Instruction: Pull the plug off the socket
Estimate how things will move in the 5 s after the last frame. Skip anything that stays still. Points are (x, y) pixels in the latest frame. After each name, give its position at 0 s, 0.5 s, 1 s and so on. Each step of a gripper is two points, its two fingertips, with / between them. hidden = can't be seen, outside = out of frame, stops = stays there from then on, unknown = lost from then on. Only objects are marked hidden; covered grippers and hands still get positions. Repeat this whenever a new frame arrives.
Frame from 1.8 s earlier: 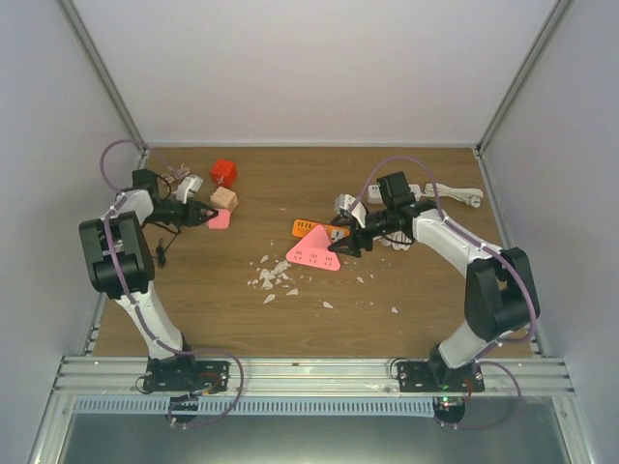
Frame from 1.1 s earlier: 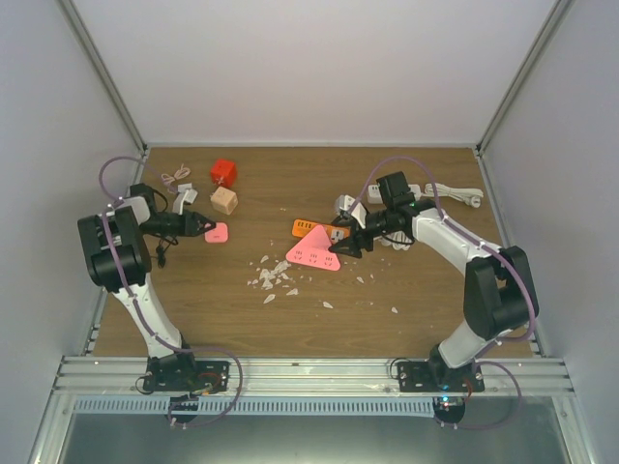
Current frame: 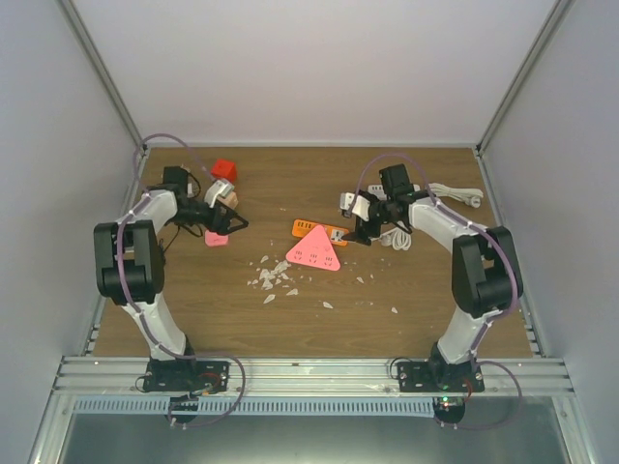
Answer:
robot's left gripper: (236, 215)/(247, 224) (268, 226)/(277, 237) (284, 234)/(291, 242) (288, 241)/(296, 246) (295, 246)/(301, 249) (299, 250)/(303, 251) (303, 252)/(305, 252) (302, 256)/(304, 257) stops
robot's right gripper: (343, 238)/(346, 207) (341, 241)/(342, 212) (336, 245)/(336, 218) (335, 251)/(335, 227) (334, 246)/(335, 229) stops

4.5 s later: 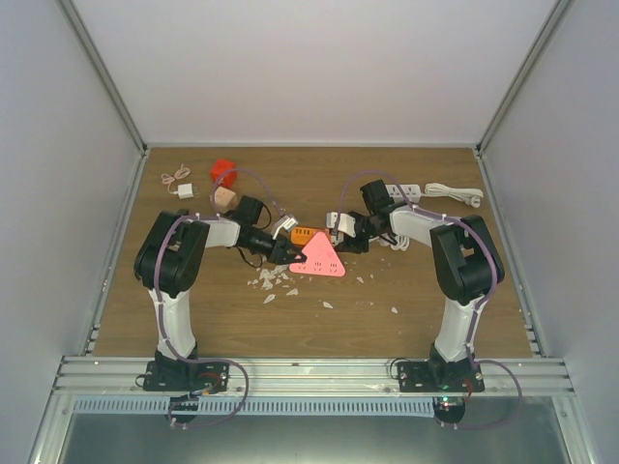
pink triangular socket adapter: (318, 257) (320, 256) (322, 255) (323, 258) (321, 261) (326, 258) (332, 263) (327, 265) (319, 261) (304, 252) (260, 245)
orange power strip: (319, 237) (321, 236) (323, 236) (323, 237) (322, 240) (325, 234) (331, 226) (352, 222) (378, 223) (393, 224) (394, 226)
robot's left gripper: (303, 256)/(306, 260) (305, 255)/(307, 258) (307, 255)/(309, 256) (307, 258)/(309, 261) (306, 258)/(308, 262) (310, 255)/(312, 257) (322, 263)/(322, 265) (310, 263)/(311, 265) (306, 261)/(307, 264) (291, 249)/(294, 252) (243, 245)/(247, 248)
robot's right gripper: (335, 249)/(335, 233) (336, 249)/(336, 232) (338, 248)/(339, 232) (338, 250)/(339, 234) (338, 253)/(338, 237) (340, 249)/(342, 233) (347, 234)/(351, 218) (365, 237)/(369, 221) (399, 238)/(406, 223) (404, 244)/(414, 221) (403, 231)/(414, 203)

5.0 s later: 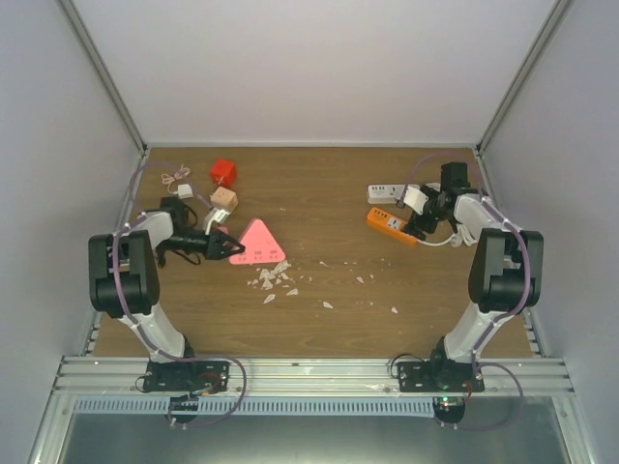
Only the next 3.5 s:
pink triangular socket adapter: (257, 245) (216, 260) (201, 270) (195, 271) stops
robot's left gripper: (241, 245)/(244, 248) (195, 261)/(199, 264) (182, 278)/(186, 281) (180, 281)/(185, 281) (167, 276)/(182, 280) (141, 247)/(165, 257) (191, 188)/(214, 210) (259, 184)/(280, 209)
robot's right gripper: (402, 231)/(414, 202) (386, 230)/(396, 200) (379, 233)/(388, 203) (379, 233)/(388, 203) (379, 232)/(388, 202) (379, 220)/(392, 189) (390, 192)/(414, 163) (395, 213)/(425, 187)

